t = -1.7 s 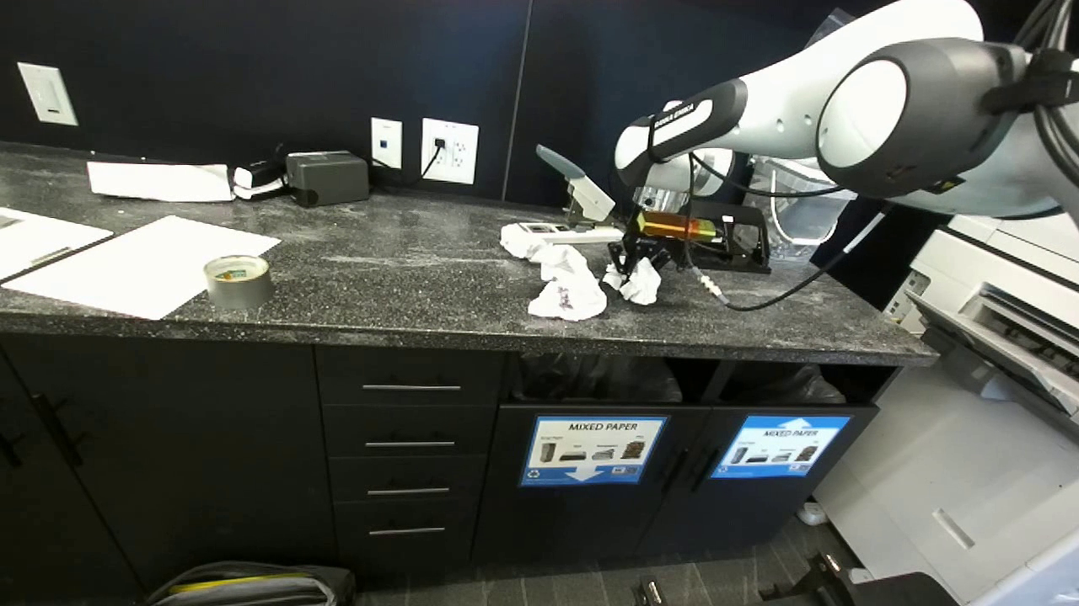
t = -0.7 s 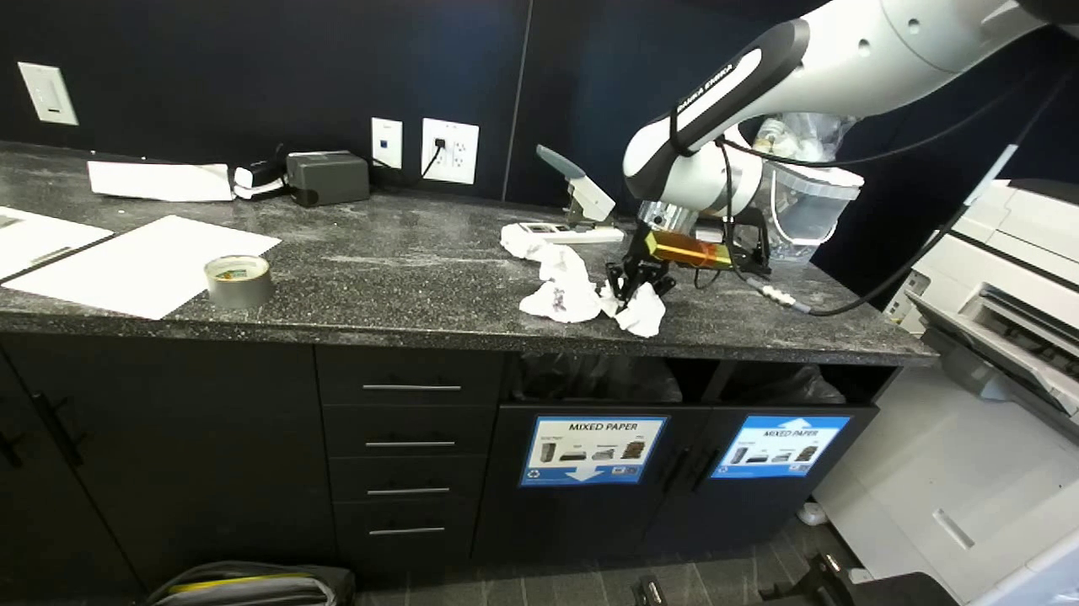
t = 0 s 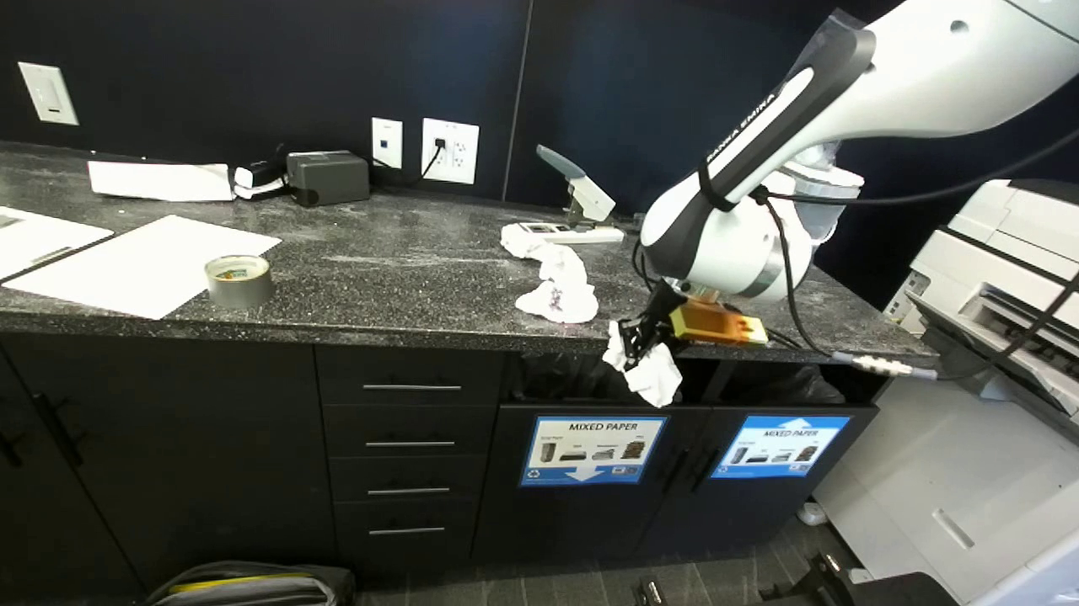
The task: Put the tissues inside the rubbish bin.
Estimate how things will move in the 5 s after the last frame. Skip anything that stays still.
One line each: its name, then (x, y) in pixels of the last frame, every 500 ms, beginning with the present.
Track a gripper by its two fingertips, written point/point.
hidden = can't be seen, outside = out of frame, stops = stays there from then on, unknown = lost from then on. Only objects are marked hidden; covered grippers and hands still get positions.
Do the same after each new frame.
crumpled white tissue: (644, 367) (645, 386) (645, 405) (645, 422) (629, 411) (629, 401) (626, 394) (622, 390) (615, 383) (605, 379) (591, 384)
gripper: (634, 372)/(628, 372) (647, 392)/(640, 392) (631, 409)/(625, 411) (633, 422)/(628, 423) (617, 411)/(612, 412) (620, 396)/(614, 396) (620, 390)/(615, 390) (610, 385)/(606, 384) (606, 369)/(602, 369) (597, 367)/(593, 366) (603, 372)/(581, 370)

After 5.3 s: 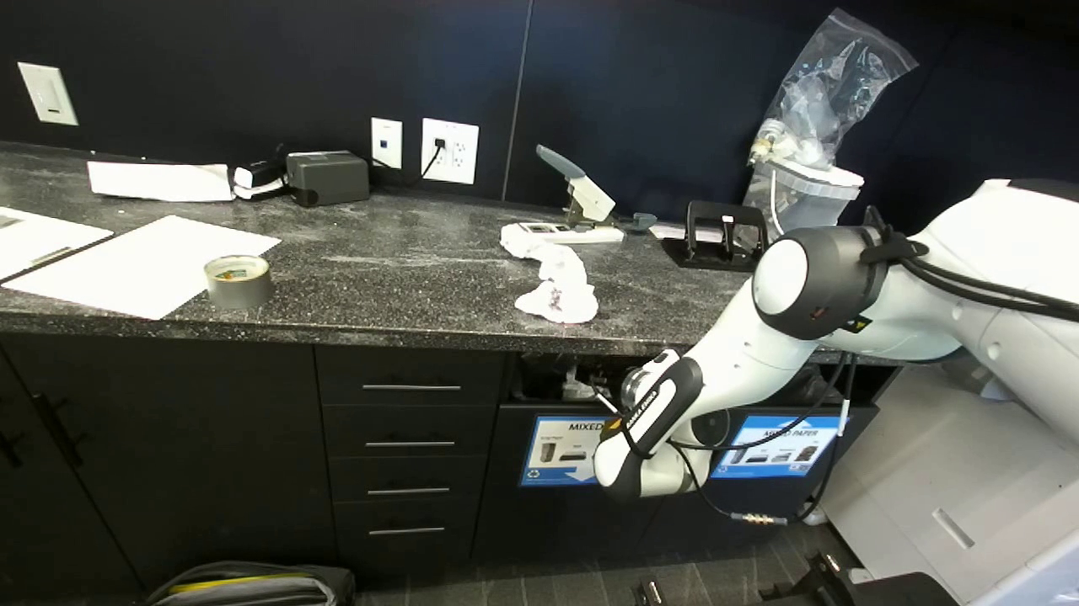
gripper: (609, 373)/(577, 370) (608, 377)/(573, 374) (603, 373)/(567, 372) (603, 393)/(563, 392) (595, 407)/(548, 404) (619, 314)/(574, 308) (636, 245)/(598, 239) (609, 274)/(574, 270) (588, 290)/(554, 287) (574, 303)/(545, 302) (572, 306)/(562, 307)

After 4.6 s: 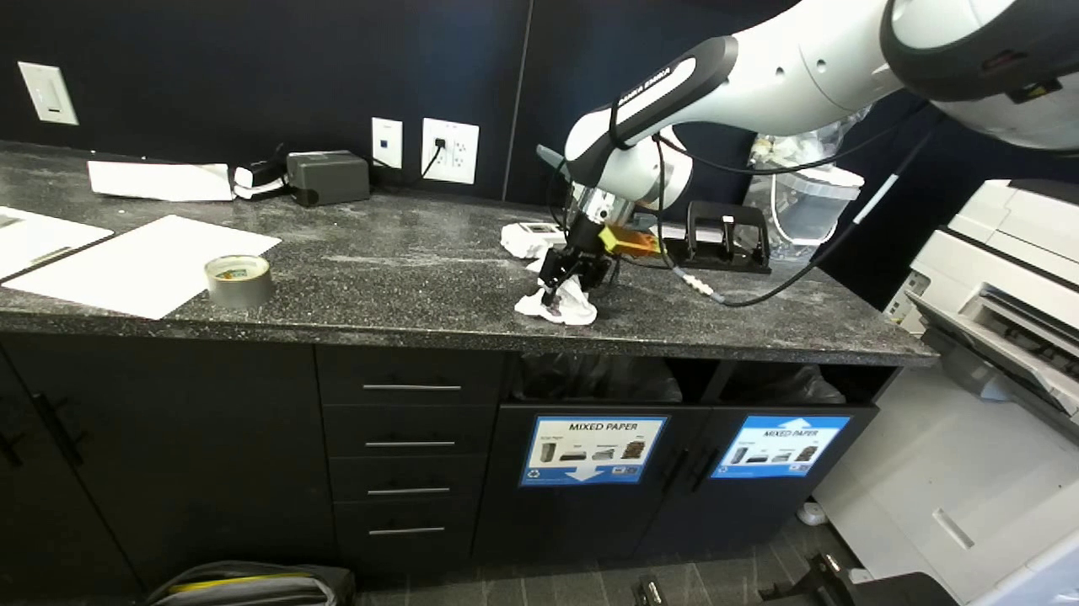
large stained white tissue: (558, 290) (564, 294) (571, 298) (582, 316) (602, 360) (621, 395) (637, 436) (645, 459) (640, 430) (635, 401) (633, 388)
gripper: (573, 305)/(547, 305) (571, 307)/(565, 308) (571, 309)/(568, 309) (582, 325)/(578, 326) (607, 374)/(602, 374) (625, 404)/(620, 405) (641, 447)/(636, 447) (646, 470)/(642, 470) (640, 435)/(635, 435) (635, 401)/(631, 402) (636, 392)/(633, 392)

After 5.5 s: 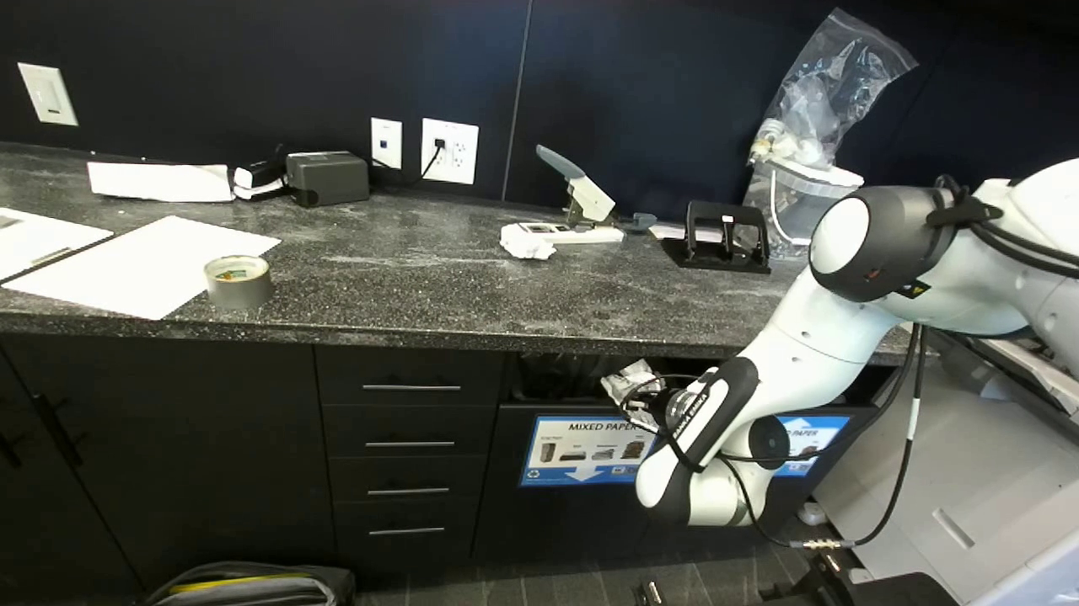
large stained white tissue: (636, 391) (631, 386) (625, 381) (610, 379) (594, 387) hidden hidden hidden hidden hidden hidden
gripper: (632, 396)/(630, 396) (628, 388)/(626, 388) (625, 384)/(622, 384) (613, 363)/(610, 362) (617, 369)/(595, 368) (624, 370)/(590, 369) (626, 377)/(590, 375) (620, 403)/(582, 400) (601, 383)/(558, 381) (588, 319)/(541, 319) (601, 279)/(564, 284)

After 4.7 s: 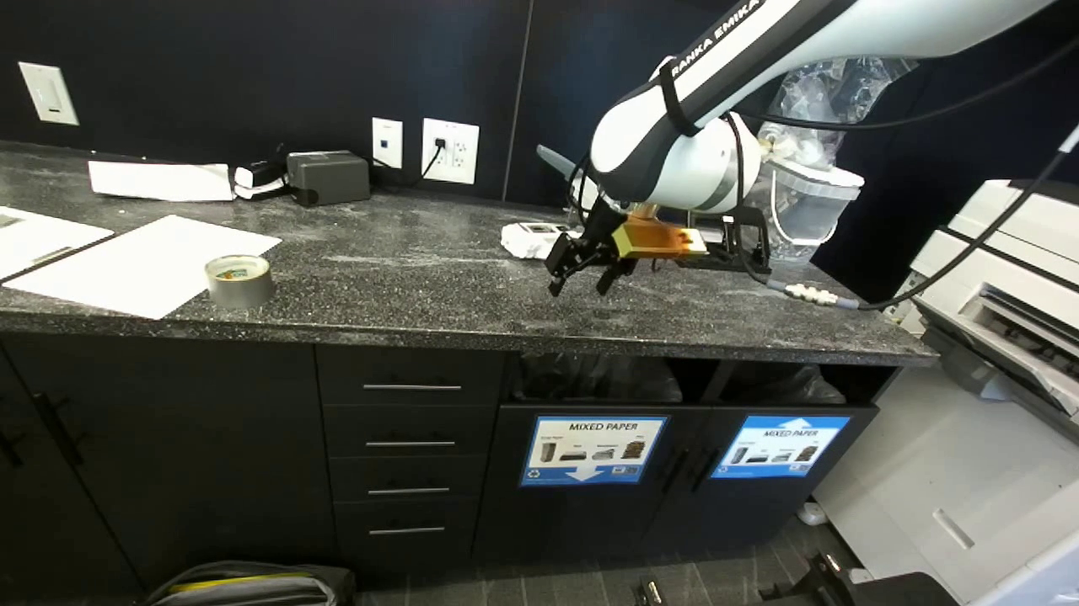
small crumpled white tissue: (526, 242) (526, 242) (526, 242) (525, 240) (523, 239) (522, 239) (521, 239) (534, 248) (540, 265) (552, 287) (577, 313)
gripper: (598, 290)/(555, 292) (592, 275)/(559, 281) (564, 257)/(536, 265) (550, 243)/(524, 253) (541, 241)/(517, 252) (531, 244)/(515, 252) (526, 251)/(522, 253) (542, 259)/(539, 260) (545, 277)/(541, 278) (556, 298)/(552, 298) (580, 323)/(575, 323)

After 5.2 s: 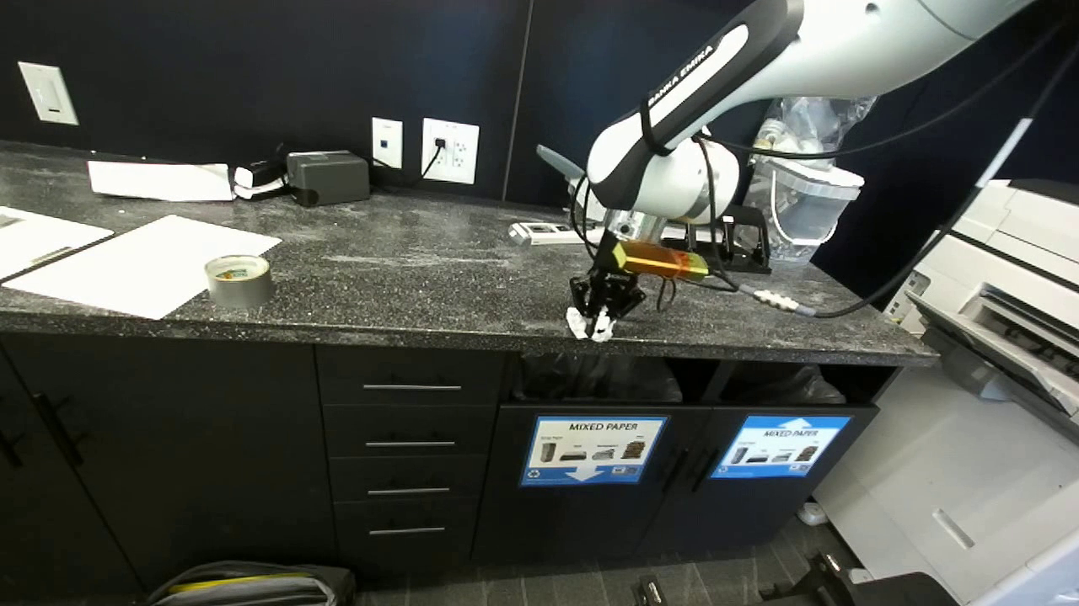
small crumpled white tissue: (590, 325) (639, 377) (671, 423) (652, 429) (622, 406) (622, 397) (619, 378) (614, 372) hidden hidden hidden
gripper: (594, 336)/(590, 336) (644, 392)/(639, 391) (673, 436)/(668, 436) (652, 444)/(647, 444) (622, 426)/(618, 427) (623, 415)/(620, 416) (617, 390)/(614, 391) (611, 383)/(607, 383) (618, 379)/(598, 381) (628, 381)/(592, 384) (630, 393)/(593, 397)

